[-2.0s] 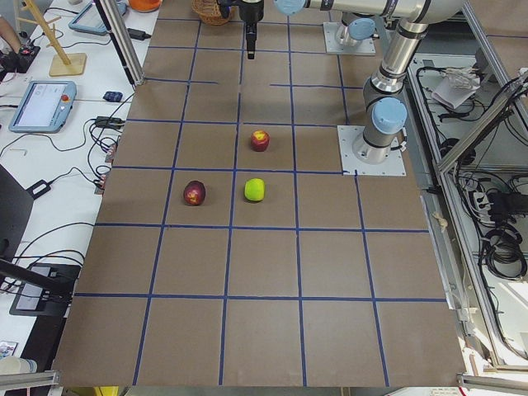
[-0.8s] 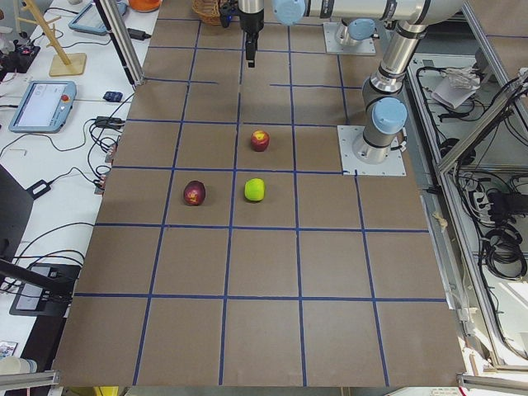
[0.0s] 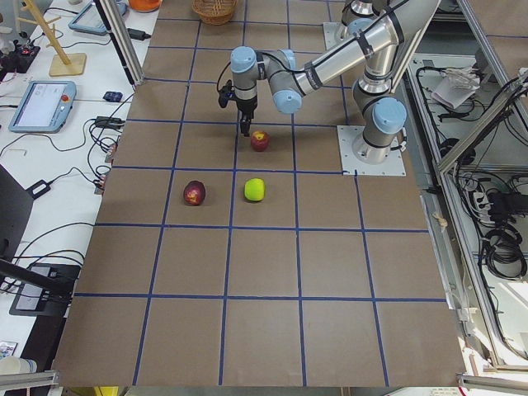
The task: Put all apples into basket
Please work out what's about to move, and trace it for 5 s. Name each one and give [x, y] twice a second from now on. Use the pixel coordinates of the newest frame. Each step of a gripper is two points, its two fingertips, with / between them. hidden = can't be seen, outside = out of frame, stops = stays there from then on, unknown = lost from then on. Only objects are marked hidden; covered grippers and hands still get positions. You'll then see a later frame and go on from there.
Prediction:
red-yellow apple: [260, 140] [259, 140] [256, 130] [248, 100] [244, 82] [243, 77] stops
green apple: [254, 190] [254, 190] [254, 190] [254, 190] [254, 190] [254, 190] [254, 190] [254, 190] [254, 190] [255, 189] [251, 179]
robot's left gripper: [252, 142]/[255, 125] [259, 150]/[261, 133] [256, 146]/[256, 133] [246, 104]/[242, 92] [247, 85]/[243, 73] [239, 84]/[236, 69] [228, 96]/[227, 80] [229, 134]/[233, 117] [246, 181]/[251, 161] [256, 195]/[262, 175] [256, 201]/[261, 181]
robot's right gripper: outside outside outside outside outside outside outside outside [245, 34]/[248, 23] [241, 68]/[245, 58] [241, 80]/[245, 69]

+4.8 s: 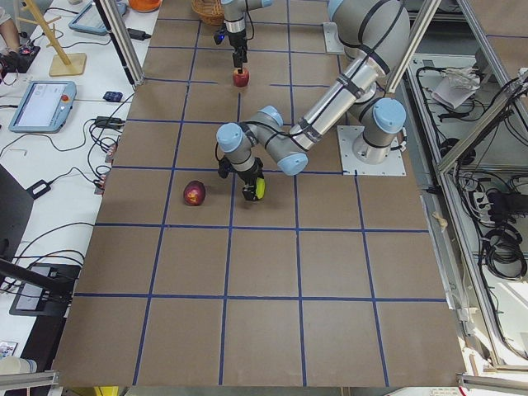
green apple: [255, 189] [247, 166] [239, 143] [233, 115] [236, 70] [239, 72] stops
robot's left gripper: [257, 199]/[262, 179] [254, 199]/[258, 181] [239, 164]/[241, 148] [238, 107]/[234, 93] [241, 79]/[238, 66] [245, 80]/[243, 66] [237, 76]/[234, 60] [210, 105]/[211, 87] [185, 156]/[193, 138] [185, 187]/[193, 169] [190, 197]/[197, 179]
robot's right gripper: [242, 75]/[246, 65] [238, 84]/[242, 74] [239, 86]/[242, 76] [229, 61]/[234, 53] [220, 12]/[225, 4] outside outside outside outside [222, 1]/outside [234, 42]/[234, 32]

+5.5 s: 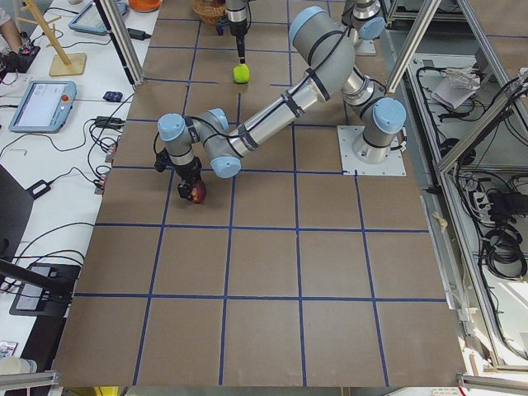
green apple: [241, 73] hidden hidden [239, 67] [226, 31] [215, 0] [216, 1] stops
dark red apple: [196, 191] [209, 157] [223, 124] [238, 90] [244, 80] [248, 74] stops
robot's left gripper: [191, 200]/[199, 181] [193, 191]/[200, 174] [215, 145]/[218, 128] [236, 96]/[236, 82] [241, 82]/[240, 70] [247, 81]/[247, 68] [245, 77]/[244, 62] [251, 65]/[251, 49] [260, 57]/[260, 40] [253, 59]/[253, 42] [253, 62]/[252, 45]
robot's right gripper: [243, 64]/[243, 54] [245, 72]/[244, 62] [243, 80]/[243, 70] [242, 78]/[242, 69] [223, 36]/[226, 27] [215, 2]/outside [218, 2]/outside [220, 4]/outside outside [227, 19]/[229, 9] [238, 47]/[242, 36]

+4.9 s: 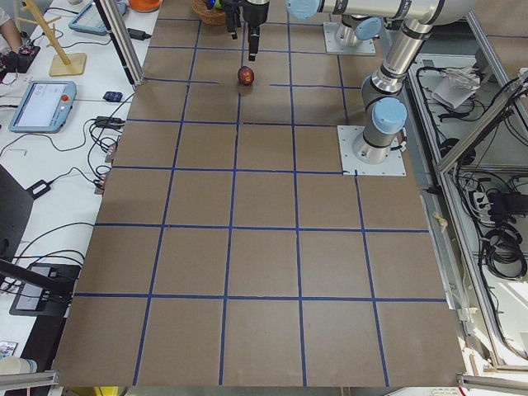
dark red apple: [246, 76] [246, 76] [246, 76] [247, 77] [245, 78] [245, 78] [242, 75] [235, 65] [223, 32] [220, 22] [219, 15]
robot's right gripper: [237, 43]/[241, 32] [241, 63]/[246, 53] [239, 75]/[246, 65] [242, 82]/[247, 72] [246, 80]/[251, 70] [248, 82]/[253, 71] [244, 85]/[249, 75] [236, 71]/[242, 62] [221, 30]/[227, 20] [219, 6]/outside [218, 7]/outside

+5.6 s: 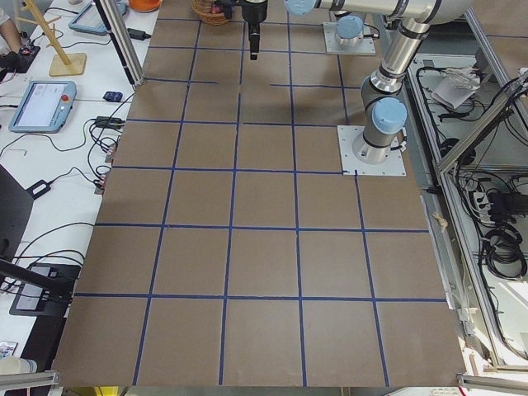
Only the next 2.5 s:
robot's right gripper: [217, 7]/outside outside outside outside outside outside

